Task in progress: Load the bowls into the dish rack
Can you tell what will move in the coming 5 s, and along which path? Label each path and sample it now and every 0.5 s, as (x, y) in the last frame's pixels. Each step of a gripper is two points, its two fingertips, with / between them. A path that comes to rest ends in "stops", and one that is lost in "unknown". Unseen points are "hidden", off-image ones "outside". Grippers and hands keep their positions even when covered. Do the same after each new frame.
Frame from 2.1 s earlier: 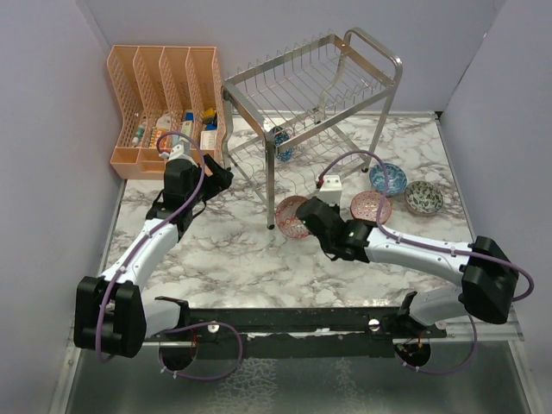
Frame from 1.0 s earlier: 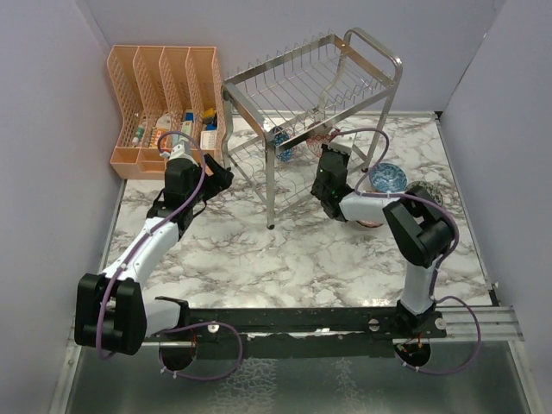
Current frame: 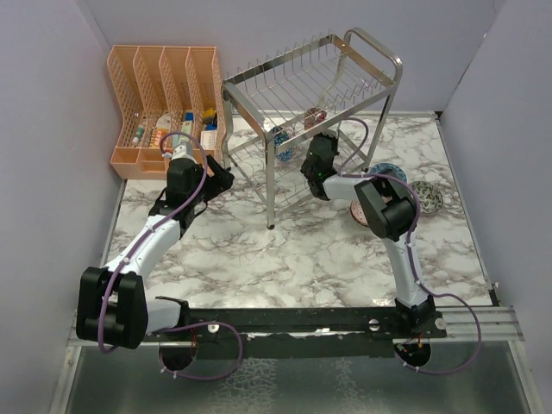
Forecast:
steel two-tier dish rack: (310, 121) (310, 121) (310, 121) (310, 121) (310, 120) (309, 119) (309, 119) (309, 119) (310, 120) (321, 128) (325, 131)
red patterned bowl: (315, 120) (306, 120) (289, 128) (283, 133) (284, 135) (286, 136) (288, 136) (288, 136) (289, 137) (299, 144) (303, 148)
dark blue geometric bowl: (281, 144) (281, 144) (281, 144) (281, 144) (281, 144) (280, 143) (279, 143) (279, 143) (280, 144) (290, 151) (294, 154)
robot's right gripper: (335, 128)/(337, 128) (325, 126)/(327, 126) (312, 129)/(313, 129) (306, 132)/(307, 132) (300, 135)/(316, 134) (299, 135)/(321, 133) (298, 139)/(322, 135) (293, 147)/(318, 142) (296, 164)/(322, 160) (324, 194)/(351, 195) (315, 198)/(341, 197)

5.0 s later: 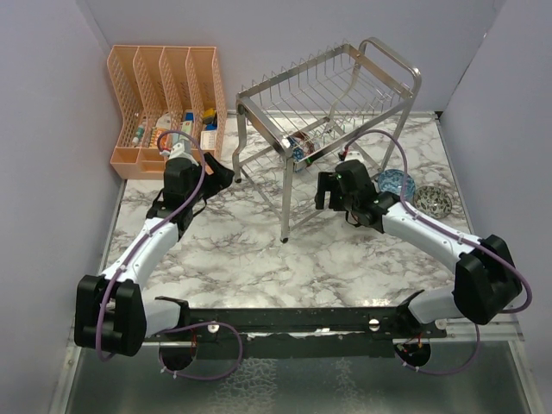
pink speckled bowl: hidden hidden hidden (370, 209) (370, 209) (370, 209) (368, 209) (368, 204) (349, 195) (341, 179) (344, 162)
robot's right gripper: (317, 198)/(342, 197) (307, 208)/(331, 207) (328, 214)/(353, 217) (358, 210)/(381, 220) (380, 208)/(397, 218) (383, 216)/(391, 221) (387, 216)/(389, 217) (394, 207)/(396, 207) (366, 198)/(367, 199) (353, 182)/(354, 182) (364, 164)/(366, 164)

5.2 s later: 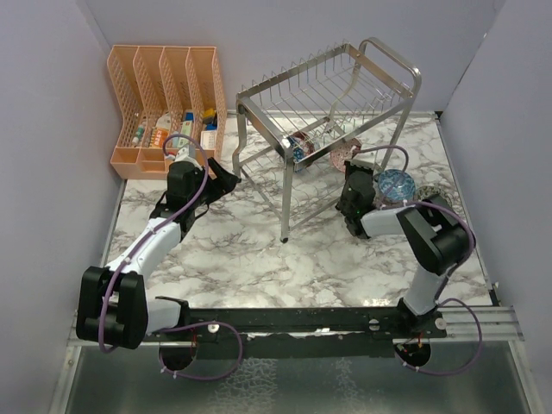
pink speckled bowl: (346, 154) (337, 143) (327, 134) (317, 130) (309, 136) (308, 140) stops
robot's right gripper: (364, 155)/(365, 155) (356, 132)/(358, 132) (343, 131)/(344, 131) (333, 133)/(334, 133) (325, 135)/(328, 135) (320, 141)/(333, 140) (317, 141)/(341, 138) (318, 146)/(343, 143) (321, 148)/(346, 145) (319, 155)/(346, 150) (327, 185)/(354, 185)

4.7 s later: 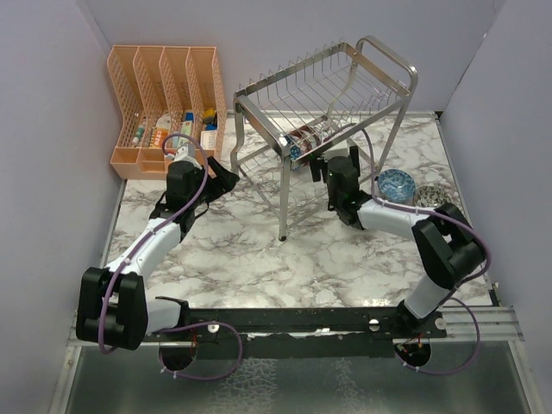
brown lattice-patterned bowl: hidden hidden hidden (367, 211) (367, 211) (363, 215) (354, 208) (342, 185) (337, 153) (337, 133) (338, 129)
robot's right gripper: (320, 160)/(347, 156) (332, 192)/(359, 194) (352, 202)/(379, 210) (370, 219)/(389, 229) (372, 224)/(380, 229) (376, 223)/(378, 224) (379, 216)/(380, 217) (357, 189)/(359, 189) (359, 154)/(360, 154) (360, 130)/(362, 130) (355, 132)/(357, 132)

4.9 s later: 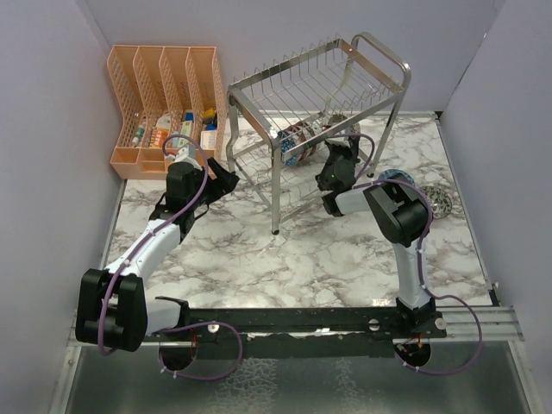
brown lattice-patterned bowl: (339, 129) (332, 129) (331, 121) (323, 128) (318, 130) (313, 132) (313, 133) (312, 134) (312, 135) (315, 136) (320, 139)
robot's right gripper: (356, 131)/(358, 132) (351, 130)/(353, 130) (345, 122)/(346, 122) (340, 128)/(341, 128) (329, 129)/(331, 128) (321, 129)/(332, 127) (321, 130)/(344, 126) (316, 128)/(341, 123) (313, 131)/(340, 125) (315, 156)/(341, 149) (323, 186)/(349, 182)

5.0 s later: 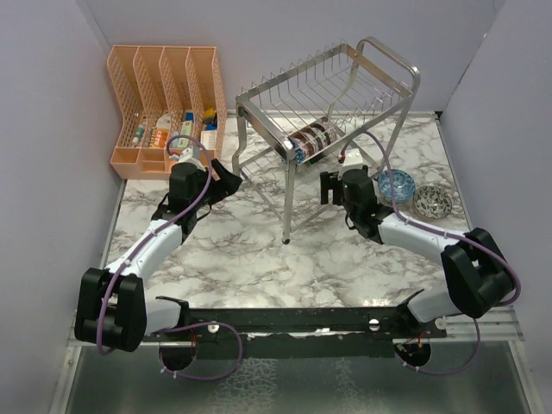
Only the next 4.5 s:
light blue floral bowl: (396, 185) (396, 185) (396, 185) (396, 185) (396, 186) (393, 187) (391, 188) (390, 186) (364, 179) (350, 162)
robot's right gripper: (323, 185)/(349, 181) (315, 194)/(339, 191) (326, 208)/(350, 210) (367, 209)/(387, 222) (395, 193)/(408, 209) (396, 193)/(406, 209) (397, 200)/(398, 204) (401, 202)/(402, 203) (372, 193)/(374, 194) (367, 164)/(369, 165)

